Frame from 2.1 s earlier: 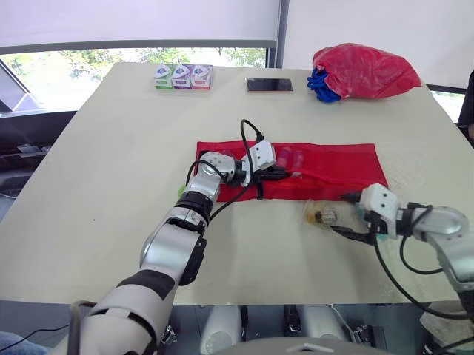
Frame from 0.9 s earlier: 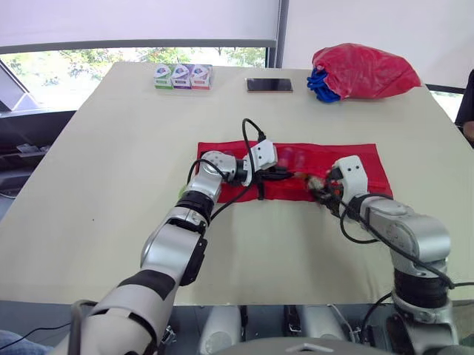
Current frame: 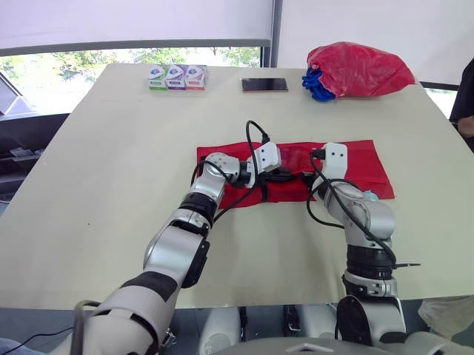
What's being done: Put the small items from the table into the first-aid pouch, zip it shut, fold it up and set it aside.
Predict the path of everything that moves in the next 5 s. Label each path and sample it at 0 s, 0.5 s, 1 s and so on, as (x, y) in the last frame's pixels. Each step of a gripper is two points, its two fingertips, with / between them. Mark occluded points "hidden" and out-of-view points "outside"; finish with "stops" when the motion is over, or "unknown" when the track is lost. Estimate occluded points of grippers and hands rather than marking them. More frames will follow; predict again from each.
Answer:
red first-aid pouch: (293, 172) (295, 172) (293, 172) (292, 173) (278, 173) (262, 171) (260, 171) (261, 171) stops
small brown bottle in clear wrap: (305, 164) (305, 160) (304, 160) (303, 159) (289, 160) (274, 158) (272, 157) (274, 157) stops
left gripper: (296, 175)/(296, 177) (295, 176)/(295, 178) (294, 177)/(294, 179) (293, 177)/(293, 180) (273, 178)/(273, 180) (256, 167)/(257, 184) (271, 166)/(274, 184) (295, 168)/(297, 183) (318, 170)/(321, 183) (321, 172)/(323, 180) (325, 175)/(325, 178)
right gripper: (307, 170)/(302, 174) (311, 177)/(303, 183) (310, 177)/(304, 182) (308, 177)/(305, 181) (352, 199)/(350, 202) (408, 199)/(386, 220) (420, 201)/(393, 228) (421, 205)/(393, 234) (422, 209)/(393, 240) (405, 207)/(382, 236) (387, 205)/(372, 232)

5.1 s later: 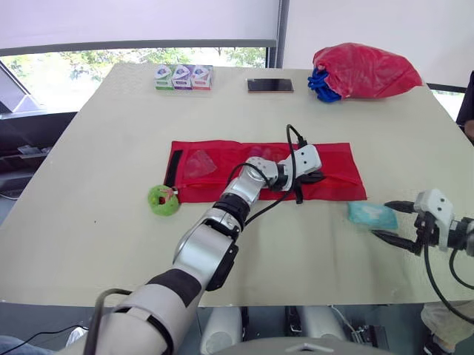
red first-aid pouch: (264, 171) (268, 172) (273, 174) (280, 178) (284, 181) (285, 181) (286, 182) (287, 182) (352, 195) (357, 197) (358, 197)
small brown bottle in clear wrap: (277, 157) (282, 158) (287, 160) (294, 163) (299, 165) (299, 166) (299, 169) (298, 172) (362, 184) (366, 186) (366, 186)
light blue packet: (373, 216) (365, 210) (353, 198) (349, 182) (349, 177) (347, 177) (346, 177) (345, 176) (415, 190) (420, 192) (421, 192)
green plush ring zipper pull: (163, 200) (166, 200) (169, 199) (174, 199) (178, 201) (178, 202) (178, 203) (177, 204) (242, 219) (246, 217) (247, 218)
left gripper: (325, 175)/(325, 177) (330, 176)/(330, 179) (337, 179)/(337, 181) (346, 184)/(346, 186) (350, 185)/(350, 188) (331, 181)/(330, 191) (298, 174)/(297, 197) (265, 168)/(263, 203) (249, 165)/(252, 198) (240, 164)/(247, 185) (249, 183)/(251, 185)
right gripper: (384, 204)/(370, 231) (374, 208)/(368, 221) (358, 201)/(355, 206) (347, 189)/(344, 193) (353, 191)/(342, 200) (364, 198)/(351, 208) (374, 203)/(366, 209) (384, 208)/(381, 211) (445, 227)/(442, 230) (425, 210)/(415, 223) (381, 176)/(359, 211)

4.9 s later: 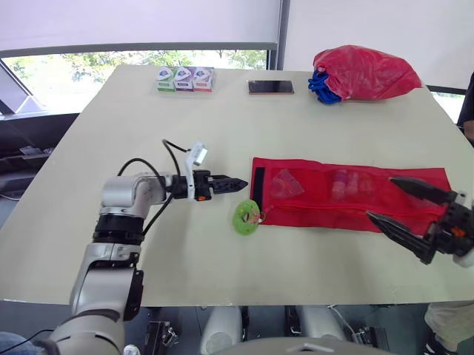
red first-aid pouch: (358, 197) (358, 197) (360, 197) (361, 196) (361, 195) (362, 195) (359, 195) (343, 191) (317, 188) (295, 186) (286, 184)
small brown bottle in clear wrap: (366, 186) (367, 186) (367, 186) hidden (370, 185) (370, 185) (366, 183) (352, 179) (330, 177) (310, 176) (301, 173)
light blue packet: (421, 192) hidden hidden (422, 193) (422, 192) (423, 192) (420, 191) (406, 187) (381, 183) (360, 180) (351, 178)
green plush ring zipper pull: (247, 217) (247, 218) (250, 217) (255, 215) (256, 213) (257, 212) (266, 198) (308, 190) (356, 192) (394, 195) (395, 197)
left gripper: (246, 182)/(248, 184) (264, 186)/(261, 189) (263, 190)/(261, 192) (266, 186)/(264, 188) (268, 183)/(267, 185) (270, 181)/(268, 184) (265, 180)/(263, 182) (248, 182)/(247, 184) (223, 185)/(221, 187) (200, 186)/(200, 189) (190, 177)/(195, 183)
right gripper: (389, 178)/(366, 212) (351, 166)/(332, 206) (344, 174)/(327, 213) (311, 174)/(294, 209) (269, 190)/(257, 221) (261, 200)/(255, 213) (272, 191)/(270, 194) (318, 189)/(316, 192) (366, 194)/(364, 197) (404, 199)/(400, 202) (402, 205)/(389, 208)

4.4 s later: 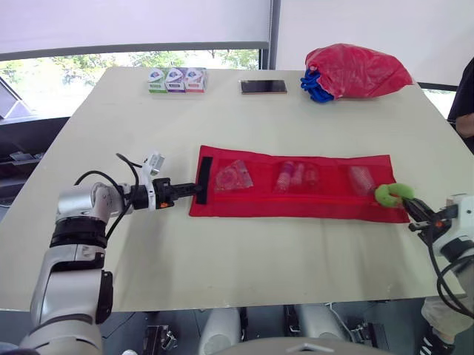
red first-aid pouch: (296, 186) (288, 184) (279, 182) (273, 180) (274, 181) (291, 184) (317, 189) (298, 193) (288, 195) stops
small brown bottle in clear wrap: (312, 176) (303, 174) (294, 171) (288, 170) (289, 171) (302, 175) (322, 181) hidden hidden hidden hidden
light blue packet: (361, 180) (353, 178) (344, 176) (338, 175) (339, 175) (354, 177) (376, 179) hidden hidden hidden hidden
green plush ring zipper pull: (394, 195) (395, 196) (396, 198) (395, 199) (395, 197) (401, 192) (424, 186) (357, 177) (313, 181) (303, 184) (298, 185)
left gripper: (202, 188)/(201, 190) (192, 179)/(196, 184) (182, 170)/(191, 178) (198, 161)/(205, 180) (243, 155)/(241, 194) (252, 156)/(248, 196) (258, 157)/(254, 199) (254, 156)/(250, 197) (252, 154)/(250, 195) (237, 166)/(235, 192) (219, 181)/(216, 189)
right gripper: (404, 197)/(402, 200) (403, 204)/(392, 206) (401, 211)/(381, 212) (385, 208)/(368, 211) (361, 196)/(359, 201) (383, 198)/(381, 203) (415, 196)/(413, 200) (348, 197)/(346, 200) (314, 198)/(312, 215) (326, 182)/(319, 209) (346, 163)/(332, 196)

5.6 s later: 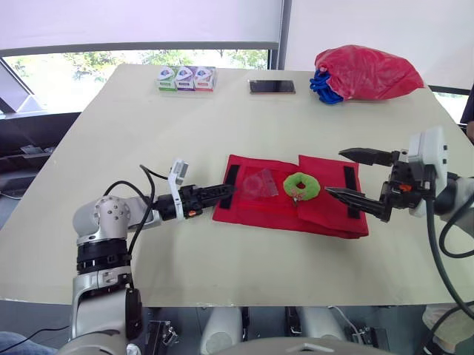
red first-aid pouch: (291, 196) (291, 195) (278, 195) (269, 191) (280, 184) (301, 184) (306, 188) (308, 193) (311, 192) stops
green plush ring zipper pull: (301, 186) (301, 187) (284, 191) (279, 193) (288, 197) (293, 203) hidden hidden hidden hidden hidden
left gripper: (236, 189)/(232, 193) (236, 193)/(233, 195) (222, 194)/(220, 196) (223, 186)/(221, 188) (259, 170)/(257, 173) (301, 171)/(300, 173) (313, 184)/(311, 187) (320, 198)/(319, 201) (329, 198)/(330, 202) (340, 184)/(343, 197) (346, 195)/(347, 202)
right gripper: (338, 153)/(324, 188) (330, 162)/(319, 203) (310, 178)/(305, 195) (294, 190)/(294, 193) (290, 195)/(290, 198) (303, 192)/(302, 195) (345, 192)/(345, 195) (393, 202)/(392, 205) (418, 195)/(402, 223) (424, 199)/(406, 231) (424, 200)/(404, 232)

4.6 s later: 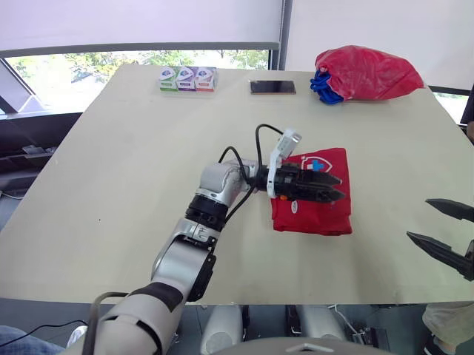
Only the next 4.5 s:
red first-aid pouch: (312, 192) (313, 194) (317, 195) (318, 196) (317, 196) (315, 197) (319, 197) (318, 197) (335, 161) (401, 136)
left gripper: (342, 181)/(345, 195) (346, 199)/(347, 203) (349, 212)/(349, 214) (349, 203)/(349, 205) (347, 188)/(347, 190) (346, 173)/(346, 175) (286, 132)/(288, 167) (245, 166)/(243, 204) (249, 147)/(253, 186) (260, 120)/(269, 156)
right gripper: (425, 200)/(407, 232) (423, 200)/(404, 232) (423, 206)/(403, 236) (421, 208)/(400, 237) (419, 209)/(397, 236) (416, 211)/(393, 235) (375, 196)/(356, 206) (330, 215)/(333, 219) (340, 175)/(342, 179) (398, 142)/(396, 146)

